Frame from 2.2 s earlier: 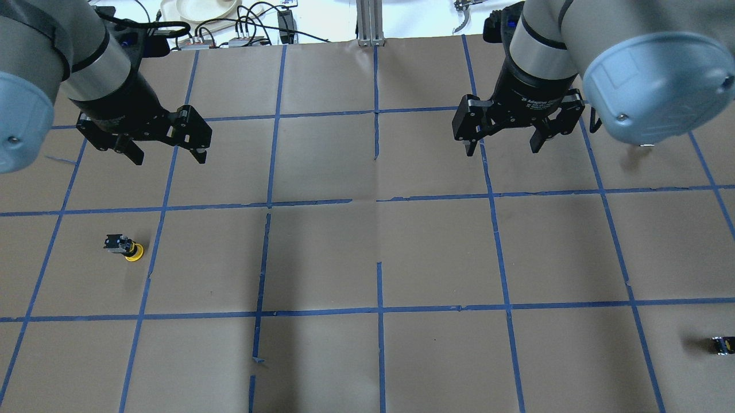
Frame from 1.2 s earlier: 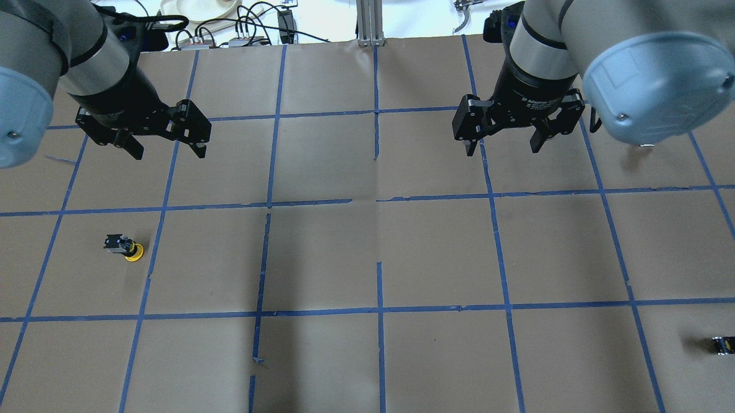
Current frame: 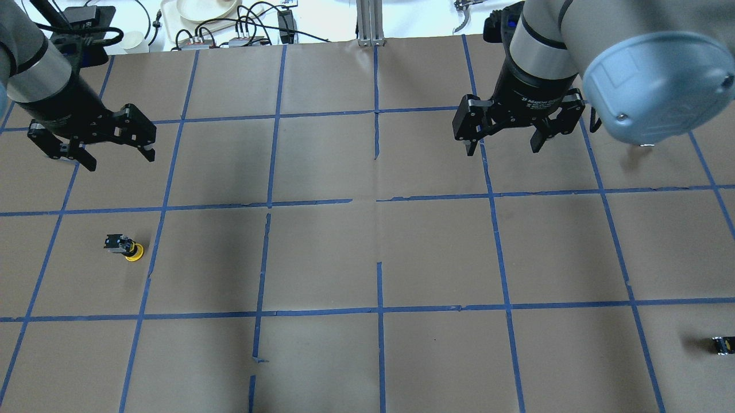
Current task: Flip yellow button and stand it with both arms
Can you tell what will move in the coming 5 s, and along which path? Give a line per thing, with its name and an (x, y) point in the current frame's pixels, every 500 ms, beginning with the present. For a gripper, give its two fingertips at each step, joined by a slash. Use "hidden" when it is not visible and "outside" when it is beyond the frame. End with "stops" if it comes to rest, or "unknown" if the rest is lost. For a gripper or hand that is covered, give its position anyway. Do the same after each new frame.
yellow push button: (124, 247) (124, 247) (124, 247) (124, 247) (124, 247) (124, 247) (123, 247) (124, 245) (143, 223) (208, 168) (302, 114)
robot's left gripper: (96, 166)/(150, 158) (72, 189)/(123, 179) (77, 226)/(122, 219) (92, 241)/(134, 235) (94, 246)/(131, 244) (101, 249)/(129, 247) (101, 250)/(125, 248) (102, 252)/(120, 251) (114, 229)/(131, 225) (189, 179)/(201, 167) (299, 123)/(303, 100)
robot's right gripper: (469, 152)/(529, 150) (468, 152)/(528, 149) (468, 152)/(527, 149) (468, 152)/(527, 150) (468, 151)/(527, 149) (469, 151)/(528, 149) (469, 151)/(528, 149) (469, 150)/(528, 148) (472, 140)/(533, 138) (484, 121)/(547, 120) (486, 109)/(551, 111)

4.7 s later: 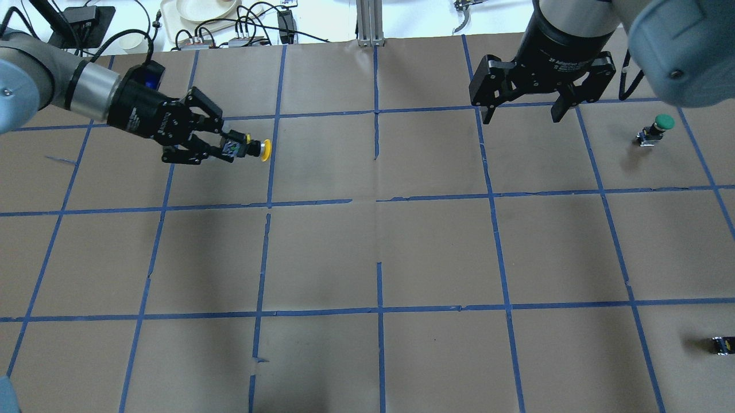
yellow push button: (246, 147) (331, 97) (375, 73) (397, 64) (417, 65) (424, 67) (425, 67) (424, 67) (422, 66) (428, 66) (461, 88)
robot's left gripper: (231, 159)/(241, 142) (330, 105)/(332, 80) (373, 89)/(370, 62) (390, 87)/(385, 58) (417, 84)/(409, 54) (422, 90)/(414, 61) (422, 90)/(414, 61) (421, 90)/(414, 61) (421, 90)/(413, 58) (415, 103)/(397, 36) (372, 104)/(361, 35)
robot's right gripper: (485, 119)/(549, 119) (472, 102)/(535, 109) (440, 72)/(494, 101) (487, 26)/(518, 84) (461, 30)/(473, 96) (442, 11)/(448, 80) (434, 26)/(438, 73) (428, 39)/(432, 69) (427, 40)/(431, 70) (430, 38)/(434, 68) (456, 53)/(464, 79)

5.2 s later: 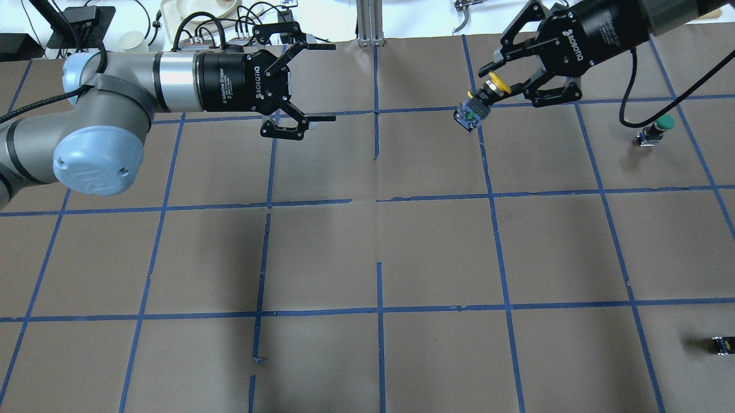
yellow push button: (481, 102) (583, 155) (657, 184) (685, 205) (690, 220) stops
robot's left gripper: (339, 113)/(338, 50) (277, 113)/(294, 63) (210, 134)/(249, 107) (181, 136)/(231, 122) (171, 139)/(225, 133) (159, 142)/(214, 141) (156, 149)/(211, 146) (156, 149)/(211, 146) (153, 145)/(208, 143) stops
robot's right gripper: (476, 75)/(488, 97) (567, 136)/(586, 144) (651, 178)/(672, 182) (676, 191)/(696, 195) (680, 208)/(698, 212) (676, 212)/(693, 215) (669, 207)/(704, 213) (668, 196)/(714, 200) (609, 160)/(666, 163) (492, 138)/(557, 137) (460, 148)/(525, 144)

